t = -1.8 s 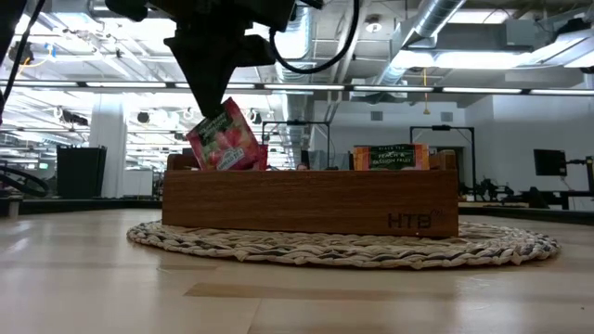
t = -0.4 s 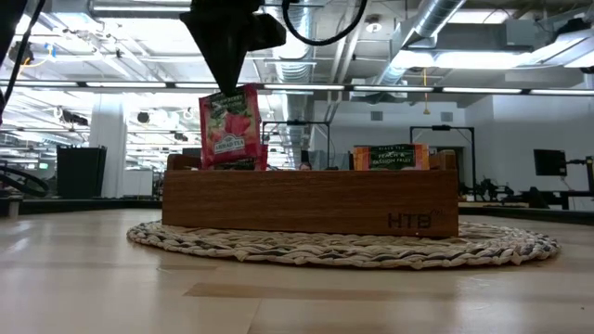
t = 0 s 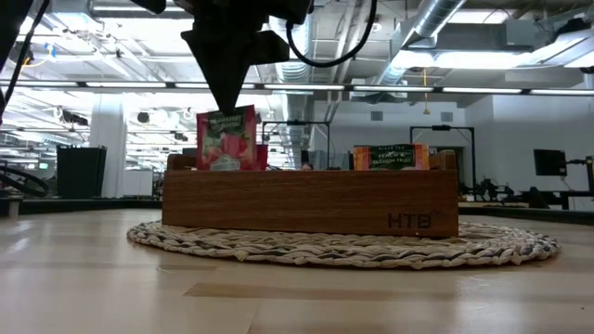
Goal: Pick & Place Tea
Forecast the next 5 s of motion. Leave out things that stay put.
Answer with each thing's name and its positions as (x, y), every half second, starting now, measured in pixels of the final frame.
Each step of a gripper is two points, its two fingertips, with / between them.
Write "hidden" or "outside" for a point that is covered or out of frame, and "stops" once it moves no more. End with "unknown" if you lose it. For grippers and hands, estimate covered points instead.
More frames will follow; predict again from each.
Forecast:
red strawberry tea packet: (227, 146) (230, 154) (228, 171) (230, 177) stops
robot's left gripper: (219, 110)/(219, 110) (224, 118)/(224, 118) (232, 123)/(230, 123) (251, 100)/(239, 102) (288, 110)/(294, 107) (288, 167)/(300, 164) (292, 183)/(307, 178) (275, 185)/(289, 183) (280, 185)/(302, 179) (280, 199)/(313, 190) (274, 200)/(306, 194)

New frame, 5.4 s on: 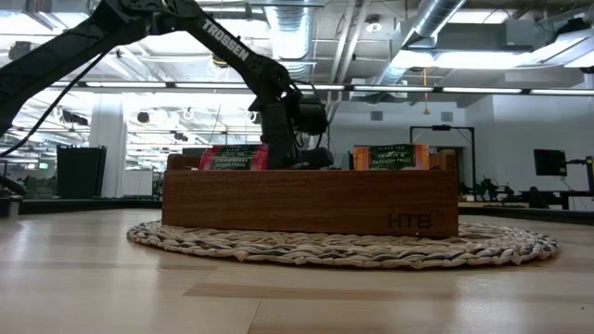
red strawberry tea packet: hidden hidden hidden hidden (289, 141) (263, 79) (242, 56) (236, 109) (235, 127) (222, 144) (216, 151)
robot's left gripper: (272, 212)/(303, 206) (273, 211)/(292, 209) (268, 211)/(272, 211) (275, 193)/(275, 193) (279, 135)/(279, 135) (251, 60)/(251, 60) (229, 32)/(229, 32) (224, 81)/(224, 81) (223, 97)/(223, 97) (196, 123)/(196, 123) (196, 120)/(196, 120)

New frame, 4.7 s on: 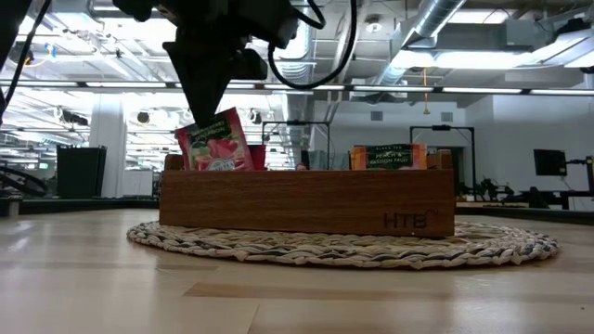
red strawberry tea packet: (216, 150) (215, 151) (216, 153) (226, 177) stops
robot's left gripper: (195, 122)/(195, 122) (196, 120)/(196, 120) (196, 121)/(195, 120) (197, 123)/(183, 119) (252, 48)/(252, 41) (264, 76)/(268, 68) (252, 155)/(267, 154) (242, 190)/(263, 193) (243, 202)/(264, 206) (247, 204)/(263, 207) (253, 205)/(255, 206)

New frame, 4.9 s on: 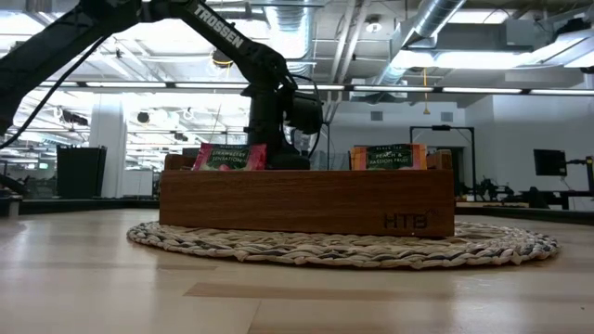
robot's left gripper: (252, 205)/(256, 206) (253, 189)/(253, 189) (277, 103)/(277, 103) (311, 5)/(311, 5) outside outside outside outside outside outside outside

